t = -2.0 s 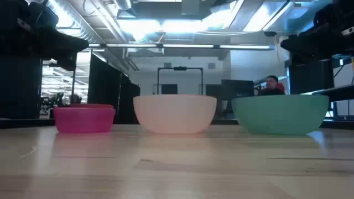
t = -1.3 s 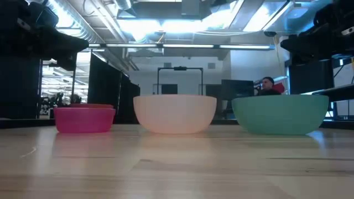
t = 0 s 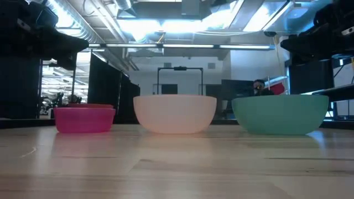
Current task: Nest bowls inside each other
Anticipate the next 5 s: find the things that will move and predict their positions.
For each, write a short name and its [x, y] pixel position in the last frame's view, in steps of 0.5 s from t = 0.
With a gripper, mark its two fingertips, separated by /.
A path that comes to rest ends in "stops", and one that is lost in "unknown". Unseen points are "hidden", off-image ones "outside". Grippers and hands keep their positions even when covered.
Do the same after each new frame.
pale peach bowl: [175, 114] [175, 114] [175, 114] [175, 114] [175, 114] [175, 114] [175, 114] [169, 114] [222, 53] [261, 68] [271, 91]
green bowl: [280, 114] [280, 114] [280, 114] [280, 114] [280, 114] [280, 114] [280, 114] [280, 114] [280, 114] [280, 114] [266, 113]
robot's left gripper: [88, 46]/[88, 46] [91, 38]/[91, 38] [109, 17]/[109, 14] [162, 26]/[165, 22] [166, 79]/[168, 79] [168, 98]/[169, 98] [168, 109]/[169, 109] [179, 98]/[179, 98] [205, 61]/[205, 61] [238, 77]/[238, 77] [246, 94]/[246, 94]

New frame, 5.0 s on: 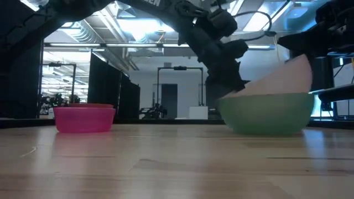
pale peach bowl: [271, 91] [222, 98] [195, 93] [193, 93] [191, 95] [193, 100] stops
green bowl: [266, 113] [222, 111] [193, 113] stops
robot's left gripper: [246, 94]/[246, 94] [216, 101]/[216, 101] [191, 97]/[191, 97] [191, 99]/[191, 98] [188, 100]/[188, 100] [184, 82]/[185, 80] [162, 30]/[163, 28] [139, 3]/[139, 1] [131, 1]/outside stops
robot's right gripper: [277, 41]/[277, 41] [276, 42]/[276, 42] [276, 42]/[276, 42] [276, 43]/[276, 43] [276, 43]/[276, 43] [271, 45]/[271, 45] [261, 55]/[261, 55] [257, 85]/[262, 83] [258, 103]/[264, 101] [260, 106]/[267, 103] [260, 106]/[266, 103]

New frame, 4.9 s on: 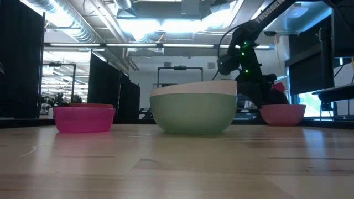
pink bowl: [283, 114] [281, 114] [277, 113] [276, 114] [252, 91] [227, 67] [206, 52] [198, 72] [190, 92] stops
robot's left gripper: [130, 0]/outside [130, 0]/outside [130, 0]/outside [130, 0]/outside [130, 0]/outside [131, 0]/outside outside outside outside [137, 2]/outside [132, 76]/[136, 77]
robot's right gripper: [260, 106]/[266, 103] [261, 106]/[265, 104] [262, 105]/[263, 105] [256, 107]/[259, 106] [256, 115]/[260, 113] [234, 99]/[234, 99] [214, 28]/[214, 28] [207, 55]/[207, 55] [204, 90]/[202, 92] [222, 14]/[216, 23] outside

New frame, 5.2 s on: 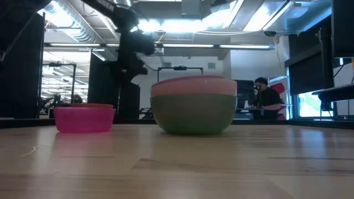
red bowl: [91, 113] [91, 113] [89, 113] [89, 113] [90, 113] [90, 113] [90, 113] [90, 113] [89, 108] [106, 110] [148, 78]
robot's left gripper: [122, 89]/[126, 90] [114, 97]/[119, 98] [106, 106]/[112, 108] [106, 105]/[111, 107] [109, 104]/[114, 105] [115, 105]/[120, 106] [111, 104]/[117, 106] [108, 106]/[111, 107] [109, 107]/[109, 107] [121, 104]/[121, 104] [149, 85]/[149, 85]

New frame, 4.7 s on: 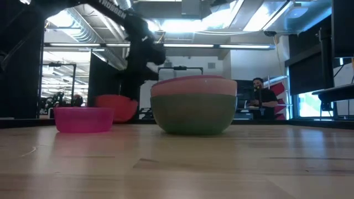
red bowl: [116, 108] [169, 58] [185, 52] [184, 74] [184, 83] stops
small magenta bowl: [84, 120] [84, 120] [84, 120] [84, 120] [84, 120] [84, 120] [84, 120] [84, 120] [81, 117] [134, 81] [174, 62]
robot's left gripper: [130, 101]/[130, 101] [167, 51]/[167, 51] [171, 36]/[171, 36] [165, 66]/[165, 66] [168, 53]/[161, 50] [122, 71]/[124, 71] [105, 91]/[110, 92] [83, 108]/[87, 110] [89, 107]/[90, 107] [140, 32]/[140, 32] [177, 49]/[177, 49]
robot's right gripper: outside outside outside outside outside outside/[278, 1] outside/[280, 1] outside outside outside outside/[281, 0]

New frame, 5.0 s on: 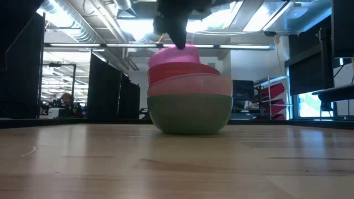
robot's left gripper: [177, 49]/[177, 49] [182, 64]/[182, 63] [168, 19]/[170, 14] [165, 11]/[167, 6] [164, 10]/[165, 5] [164, 10]/[165, 5] [156, 6]/[156, 0] outside outside outside outside
robot's right gripper: outside/[281, 0] outside outside outside outside outside [282, 33]/[282, 33] [255, 60]/[255, 60] [255, 66]/[254, 66] [258, 33]/[255, 40] outside

